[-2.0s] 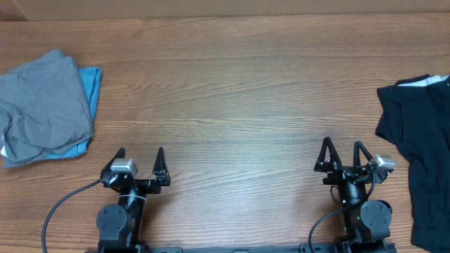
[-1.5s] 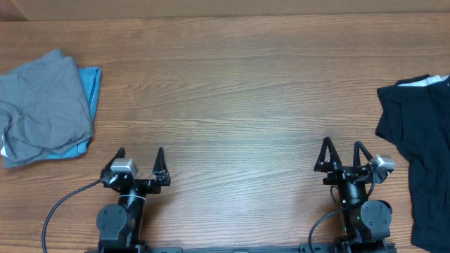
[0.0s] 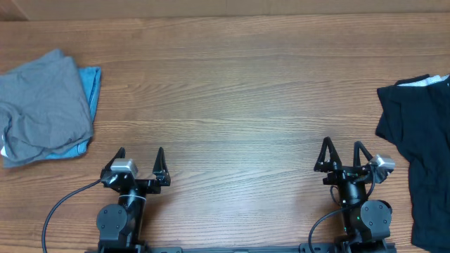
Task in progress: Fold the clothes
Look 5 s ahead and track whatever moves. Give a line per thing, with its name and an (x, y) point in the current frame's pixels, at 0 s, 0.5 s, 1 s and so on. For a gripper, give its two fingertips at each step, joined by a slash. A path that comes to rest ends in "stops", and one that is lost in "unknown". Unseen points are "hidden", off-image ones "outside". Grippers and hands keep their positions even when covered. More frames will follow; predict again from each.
robot's right gripper: (325, 141)/(356, 144) (325, 141)/(356, 144) (315, 146)/(344, 145) (397, 154)/(441, 153) (394, 77)/(448, 94) (388, 71)/(428, 83) (389, 77)/(416, 89) (378, 83)/(402, 96) (372, 91)/(393, 101) (387, 99)/(387, 99) (395, 87)/(396, 87)

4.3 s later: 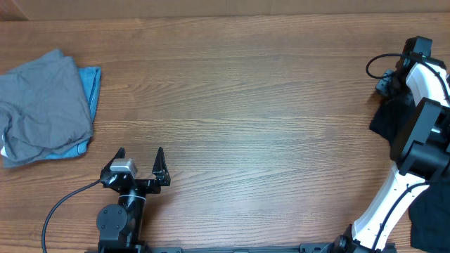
black shorts: (421, 125) (420, 122) (418, 121) (416, 119) (416, 119) (411, 109) (378, 83) (328, 105) (297, 115) (289, 116) (286, 113)
robot's right gripper: (387, 97)/(388, 98) (390, 93)/(391, 93) (395, 88)/(396, 88) (394, 88)/(395, 88) (402, 81)/(402, 81) outside (404, 9)/(404, 9) (321, 61)/(321, 61) (250, 72)/(250, 72) (232, 85)/(232, 85) (234, 87)/(234, 87)

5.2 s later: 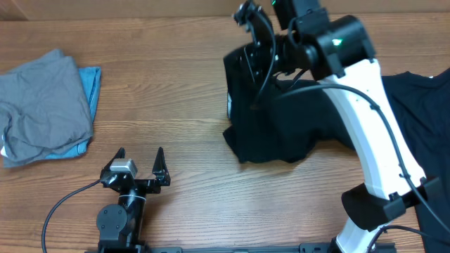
black shorts: (285, 110) (258, 114) (252, 118) (250, 122) (250, 126) (251, 130) (252, 134) (235, 115) (221, 101) (132, 80) (138, 84)
robot's left gripper: (123, 150)/(158, 148) (123, 150)/(158, 148) (128, 147)/(164, 149) (134, 153)/(174, 169) (139, 109)/(177, 123) (167, 96)/(176, 95) (173, 108)/(173, 108) (123, 59)/(123, 59) (89, 4)/(89, 4) outside outside
robot's right gripper: (231, 72)/(231, 72) (230, 63)/(230, 63) (236, 71)/(236, 71) (240, 76)/(240, 76) (254, 90)/(254, 90) (267, 104)/(267, 104) (271, 98)/(271, 98) (296, 84)/(297, 84) (304, 79)/(309, 76) (276, 91)/(298, 82) (249, 102)/(270, 99)

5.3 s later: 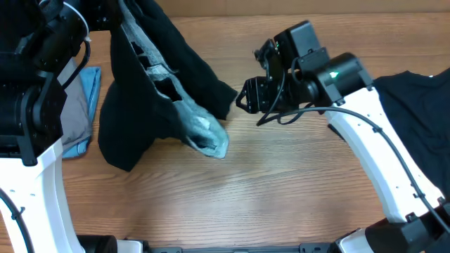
black shorts: (158, 90) (149, 87) (148, 87) (148, 87) (148, 87) (155, 91) (173, 93) (193, 85) (213, 78) (230, 73) (244, 70)
robot's left gripper: outside outside outside outside outside outside outside outside outside (17, 38)/(17, 38) (48, 51)/(48, 51)
robot's right gripper: (238, 108)/(255, 107) (230, 123)/(247, 124) (222, 118)/(239, 120) (216, 129)/(234, 131) (221, 125)/(231, 127) (223, 132)/(223, 132) (282, 97)/(282, 97) (330, 53)/(330, 53) (366, 32)/(366, 32) (411, 45)/(411, 45) (420, 69)/(420, 69)

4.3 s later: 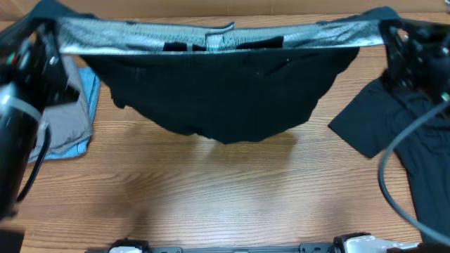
black shorts: (225, 74) (239, 71) (252, 69) (259, 92) (254, 146) (257, 157) (262, 166) (263, 121) (262, 57) (262, 69) (255, 83)
robot's left gripper: (36, 11)/(36, 11) (31, 58)/(31, 57) (56, 2)/(56, 2) (81, 45)/(81, 44) (58, 113)/(58, 113) (62, 55)/(62, 55) (87, 108)/(87, 108) (108, 67)/(108, 67) outside (168, 10)/(168, 10) (155, 35)/(155, 35)
robot's right gripper: (386, 28)/(386, 28) (425, 73)/(425, 73) (429, 34)/(430, 34) (421, 59)/(421, 59) (424, 104)/(425, 104) (428, 69)/(428, 69) (425, 102)/(425, 102) (401, 79)/(401, 79) outside (347, 20)/(347, 20) (347, 52)/(347, 52)

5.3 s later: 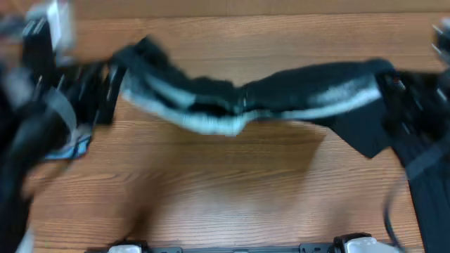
black shorts: (246, 95) (250, 214) (214, 79) (211, 27) (227, 64) (243, 100) (238, 111) (236, 115) stops
robot's left gripper: (120, 58)/(120, 58) (86, 160)/(86, 160) outside outside (162, 95)/(162, 95) (150, 119)/(159, 117) (129, 93)/(164, 85) (145, 78)/(147, 78) (204, 133)/(206, 133) (205, 160)/(212, 162) (199, 163)/(204, 165)
robot's right gripper: (380, 79)/(380, 79) (410, 154)/(410, 154) outside outside (283, 121)/(283, 121) (273, 159)/(284, 161) (264, 144)/(293, 147) (274, 124)/(290, 122) (298, 125)/(310, 124) (316, 112)/(344, 118) (323, 114)/(351, 124)

